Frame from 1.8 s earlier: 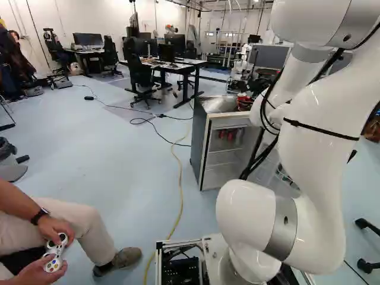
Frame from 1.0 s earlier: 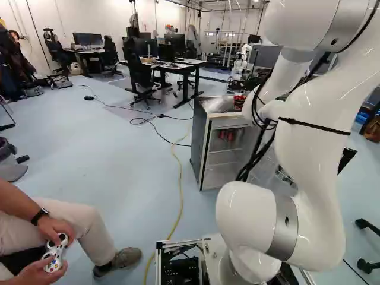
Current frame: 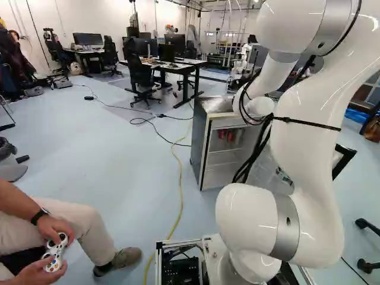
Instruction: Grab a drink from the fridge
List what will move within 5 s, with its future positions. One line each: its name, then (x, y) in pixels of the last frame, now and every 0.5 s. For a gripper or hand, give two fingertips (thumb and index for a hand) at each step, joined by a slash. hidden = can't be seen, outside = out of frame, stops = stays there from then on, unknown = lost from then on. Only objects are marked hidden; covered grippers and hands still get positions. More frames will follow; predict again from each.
hand on the left: (53, 257)/(65, 261) (53, 261)/(65, 261) (53, 265)/(65, 261) (53, 267)/(65, 261) (54, 262)/(66, 262) (53, 254)/(66, 262) stops
hand on the right: (59, 243)/(68, 246) (58, 244)/(68, 246) (58, 245)/(68, 246) (54, 246)/(68, 246) (50, 247)/(68, 246) stops
robot's right gripper: (234, 100)/(240, 99) (232, 100)/(239, 100) (231, 100)/(237, 100) (225, 100)/(243, 100) (225, 101)/(245, 102) (228, 103)/(250, 104) (238, 109)/(261, 111) (246, 114)/(270, 117) (254, 118)/(280, 122) (261, 121)/(288, 126) (268, 123)/(296, 128)

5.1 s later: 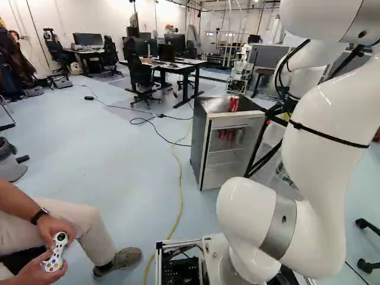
robot's right gripper: (269, 123)/(298, 129) (275, 124)/(304, 130) (281, 122)/(310, 128) (287, 120)/(315, 127) (292, 119)/(321, 125) (298, 118)/(326, 124) (304, 117)/(332, 123) (306, 117)/(334, 123) (303, 121)/(331, 128) (302, 124)/(329, 131) (304, 125)/(331, 133)

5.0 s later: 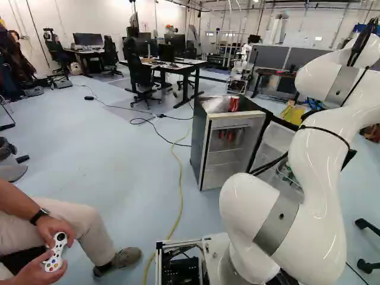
black mini fridge door: (292, 164) (292, 164) (292, 164) (291, 165) (290, 167) (288, 168) (285, 169) (281, 170) (278, 171) (274, 172) (269, 172)
robot's right gripper: (304, 125)/(331, 133) (306, 127)/(334, 135) (308, 130)/(337, 138) (309, 133)/(339, 142) (310, 136)/(341, 146) (310, 139)/(342, 150) (308, 142)/(341, 153) (304, 143)/(337, 155) (300, 144)/(332, 155) (295, 144)/(327, 155) (290, 145)/(322, 156)

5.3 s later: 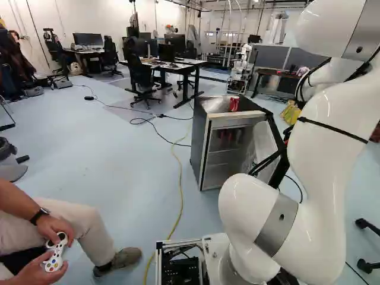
black mini fridge door: (266, 172) (261, 171) (256, 171) (251, 170) (246, 169) (242, 168) (239, 166) (237, 164) stops
hand on the right: (59, 243)/(69, 246) (59, 243)/(69, 246) (59, 242)/(69, 246) (59, 242)/(69, 246) (60, 242)/(69, 246) (60, 242)/(69, 246) (58, 245)/(69, 246) (52, 246)/(69, 246) (55, 244)/(69, 246) stops
robot's right gripper: (286, 145)/(318, 156) (280, 146)/(312, 156) (273, 145)/(304, 155) (264, 145)/(294, 153) (256, 144)/(285, 151) (247, 143)/(275, 148) (240, 140)/(267, 144) (240, 140)/(266, 144) (244, 143)/(272, 146) (245, 143)/(272, 142) (245, 143)/(271, 139)

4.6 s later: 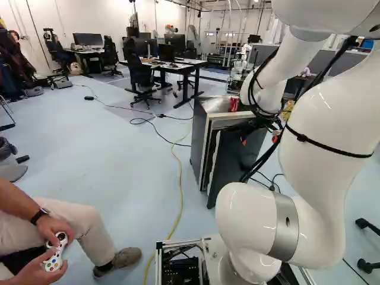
black mini fridge door: (236, 163) (236, 163) (236, 163) (236, 163) (236, 163) (236, 163) (235, 162) (234, 160) (233, 158) stops
robot's right gripper: (245, 142)/(271, 140) (245, 144)/(270, 139) (244, 147)/(267, 141) (243, 146)/(266, 140) (241, 144)/(263, 138) (238, 142)/(259, 135) (236, 139)/(256, 133) (234, 137)/(253, 130) (232, 135)/(251, 128) stops

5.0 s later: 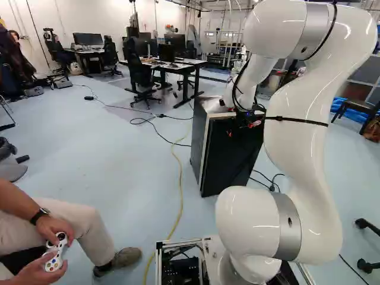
hand on the right: (58, 243)/(68, 245) (57, 244)/(68, 245) (58, 244)/(68, 245) (53, 245)/(68, 246) (50, 246)/(68, 246) (50, 246)/(68, 246) (51, 246)/(68, 246) (52, 246)/(68, 245) (53, 246)/(68, 245) (53, 245)/(68, 245) (56, 245)/(68, 244)
robot's right gripper: (230, 133)/(249, 126) (229, 133)/(248, 126) (229, 132)/(247, 125) (228, 131)/(247, 124) (229, 134)/(248, 127) (229, 137)/(249, 129) (225, 131)/(246, 126) (225, 122)/(247, 119) (228, 109)/(251, 109) (230, 100)/(254, 101) (231, 101)/(254, 102)

